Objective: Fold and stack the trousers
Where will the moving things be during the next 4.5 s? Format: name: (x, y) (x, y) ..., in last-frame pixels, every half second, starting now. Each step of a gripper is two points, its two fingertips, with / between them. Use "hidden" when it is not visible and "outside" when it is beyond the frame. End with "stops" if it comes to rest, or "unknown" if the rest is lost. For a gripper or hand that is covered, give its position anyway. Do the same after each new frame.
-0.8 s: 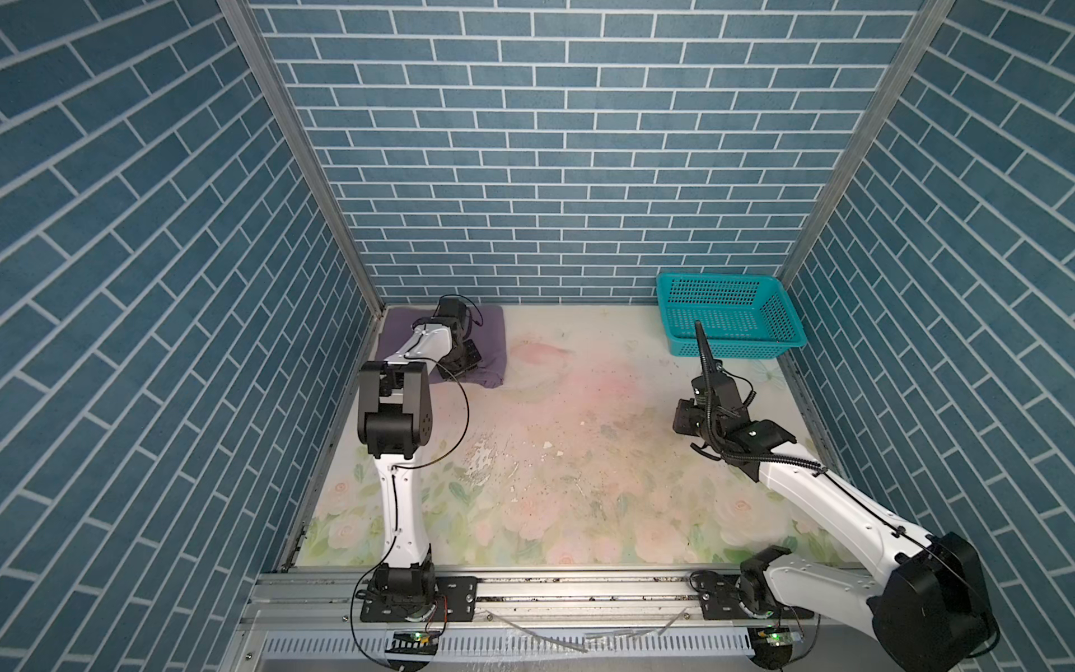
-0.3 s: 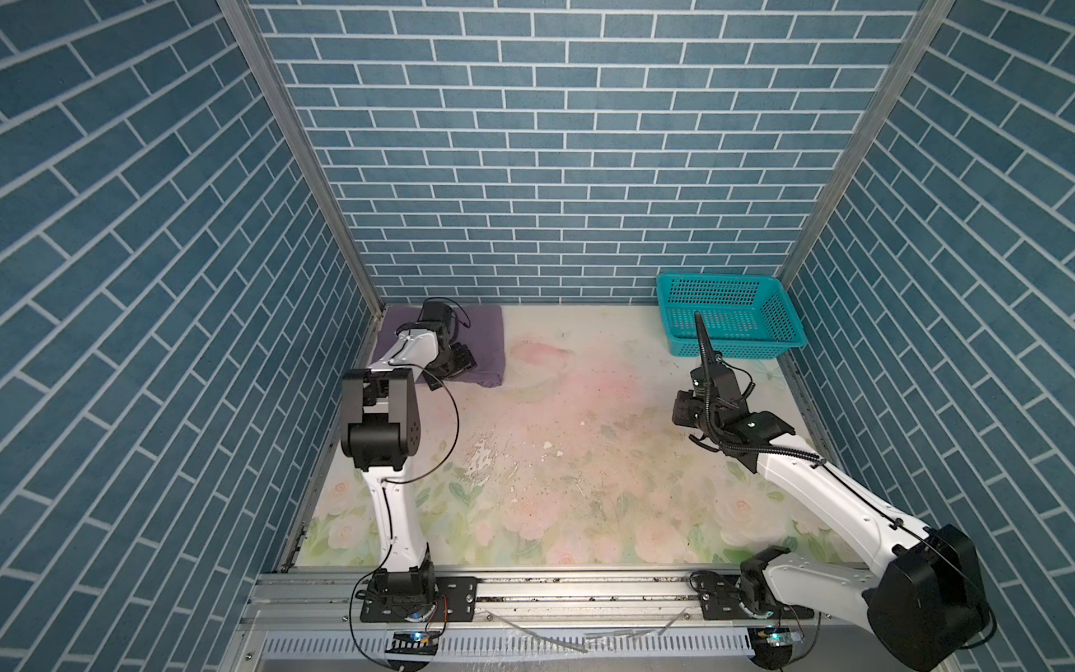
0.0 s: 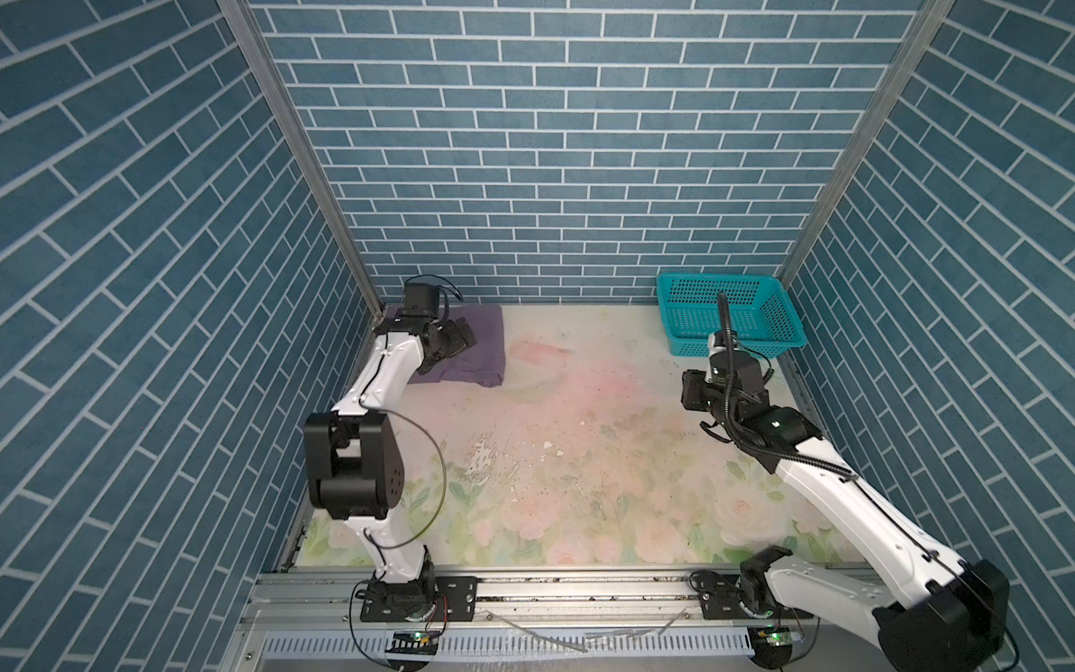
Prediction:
left gripper: (427, 360)/(469, 329) (406, 370)/(459, 354) (385, 380)/(450, 378) (381, 418)/(445, 406) (390, 415)/(446, 403) (397, 408)/(451, 398) stops
right gripper: (689, 373)/(744, 371) (699, 379)/(759, 381) (709, 385)/(774, 391) (713, 412)/(776, 418) (722, 416)/(781, 423) (723, 400)/(781, 407) (717, 398)/(773, 397) stops

